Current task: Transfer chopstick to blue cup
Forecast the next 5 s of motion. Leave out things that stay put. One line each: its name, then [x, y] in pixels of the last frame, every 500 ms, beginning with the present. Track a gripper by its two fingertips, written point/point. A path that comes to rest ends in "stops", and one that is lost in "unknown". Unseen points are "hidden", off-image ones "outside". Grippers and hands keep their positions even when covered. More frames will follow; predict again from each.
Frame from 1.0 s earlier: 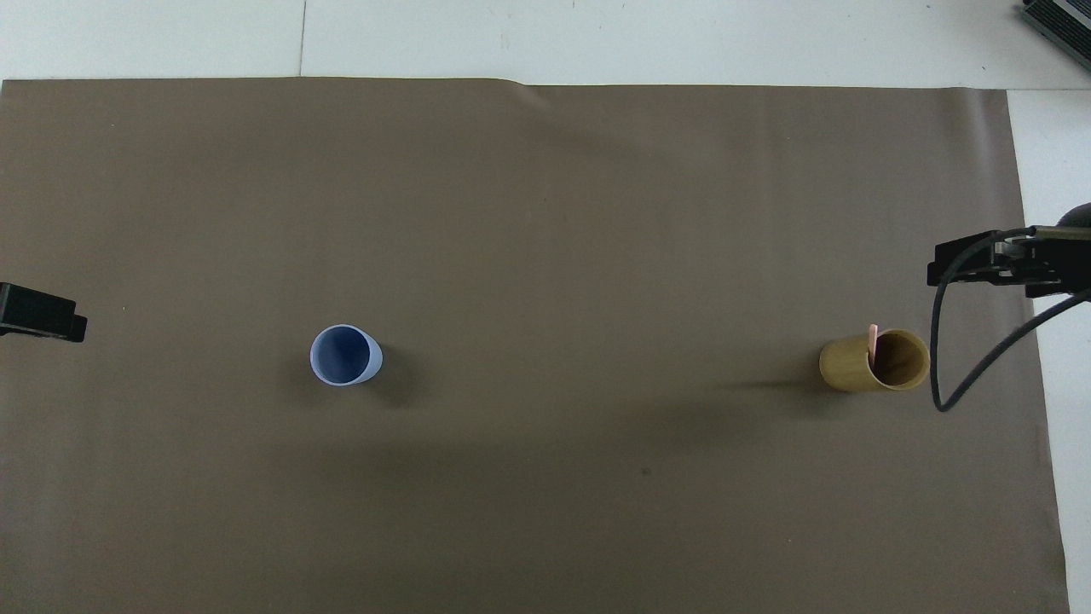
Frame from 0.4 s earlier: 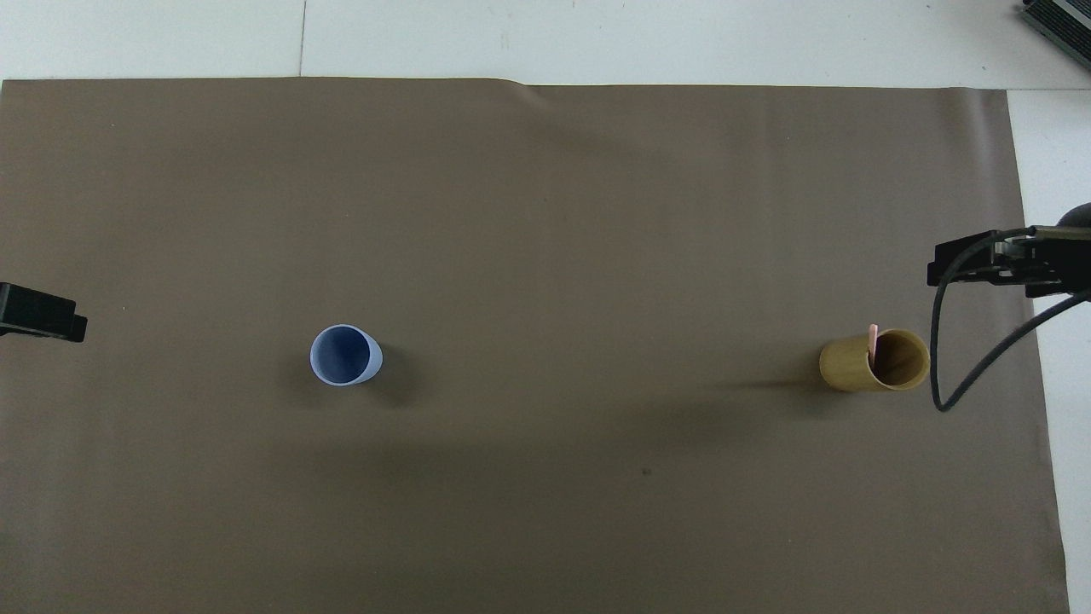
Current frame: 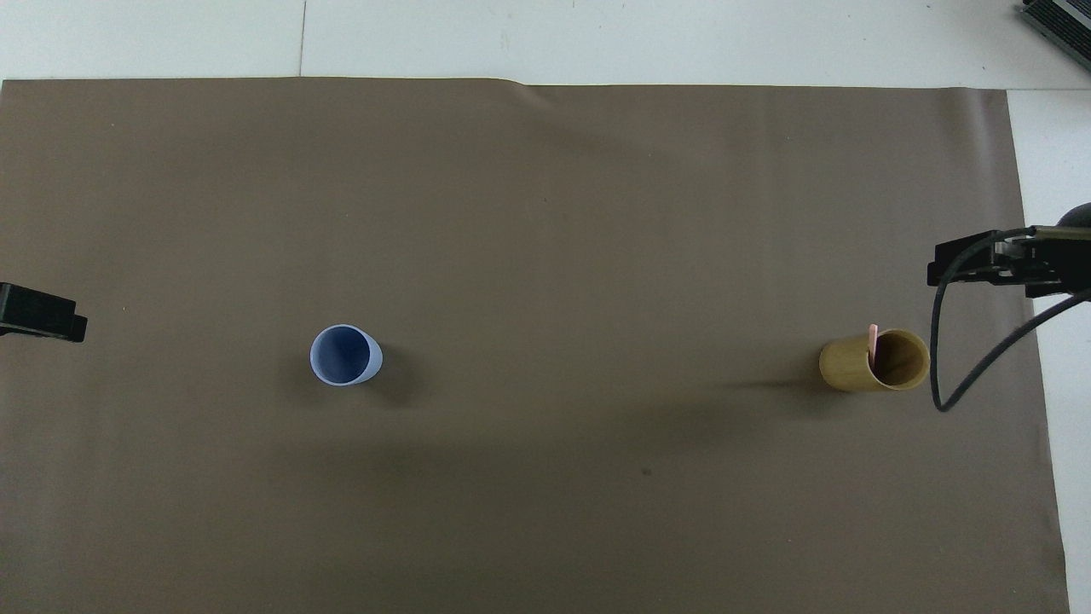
blue cup: [346, 356] [346, 356] [346, 356] [346, 356] [346, 356] [346, 356] [349, 339] [430, 344] [541, 353] [589, 364] [591, 365]
pink chopstick: [871, 350] [871, 350] [871, 350] [871, 350] [871, 350] hidden hidden [868, 356] [883, 348] [919, 349] [932, 351]
left gripper: [87, 319]/[84, 339] [112, 321]/[106, 343] [222, 317]/[217, 341] [284, 321]/[279, 346] [335, 334]/[331, 357] [353, 345]/[336, 355] [351, 329]/[323, 332] [439, 335]/[412, 337] [556, 347]/[533, 347] [607, 359]/[586, 357] [614, 357]/[593, 357]
right gripper: [929, 264]/[929, 283] [939, 264]/[939, 283] [926, 256]/[926, 275] [911, 258]/[912, 277] [859, 281]/[863, 300] [833, 319]/[841, 337] [845, 337]/[854, 352] [859, 330]/[867, 344] [887, 307]/[894, 320] [927, 309]/[932, 321] [951, 303]/[956, 315]

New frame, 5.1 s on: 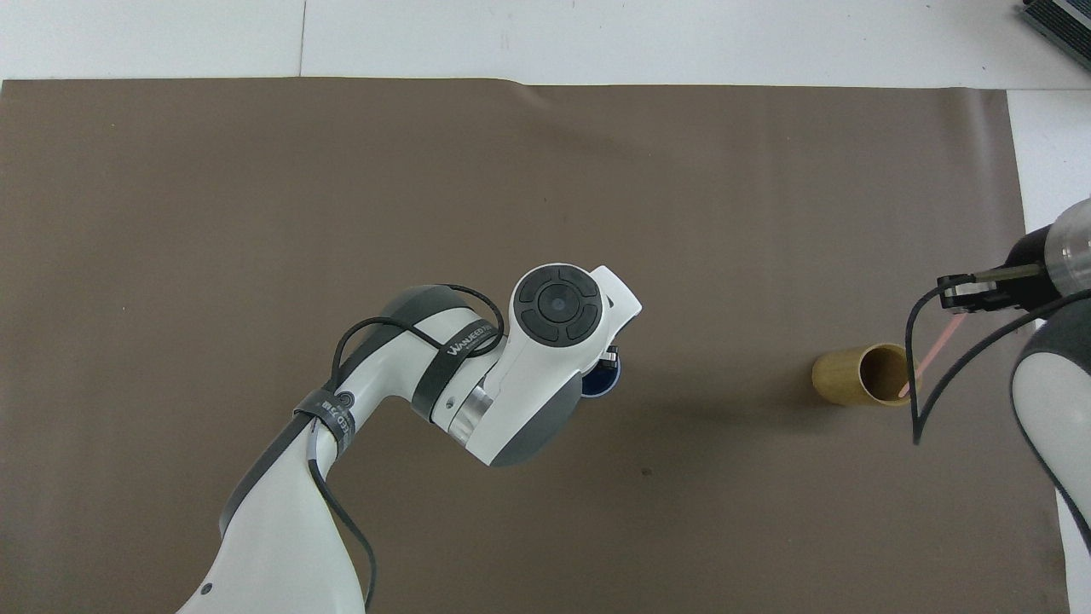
pink chopstick: [932, 351] [890, 351] [707, 329] [656, 331] [609, 340] [600, 344] [609, 345] stops
left gripper: [614, 356]/[593, 356] [594, 337]/[587, 352] [442, 272]/[440, 300] [329, 266]/[323, 296] [183, 272]/[180, 296] [131, 285]/[127, 307] [97, 314]/[92, 336] [97, 311]/[92, 334] [100, 302]/[95, 324] [107, 292]/[102, 314] [107, 292]/[102, 314]
right gripper: [953, 302]/[958, 314] [918, 297]/[923, 309] [745, 287]/[752, 299] [691, 291]/[698, 303] [629, 305]/[638, 315] [610, 310]/[619, 320] [623, 295]/[633, 310] [725, 265]/[729, 283] [815, 263]/[819, 280] [894, 261]/[898, 278] [887, 265]/[890, 282]

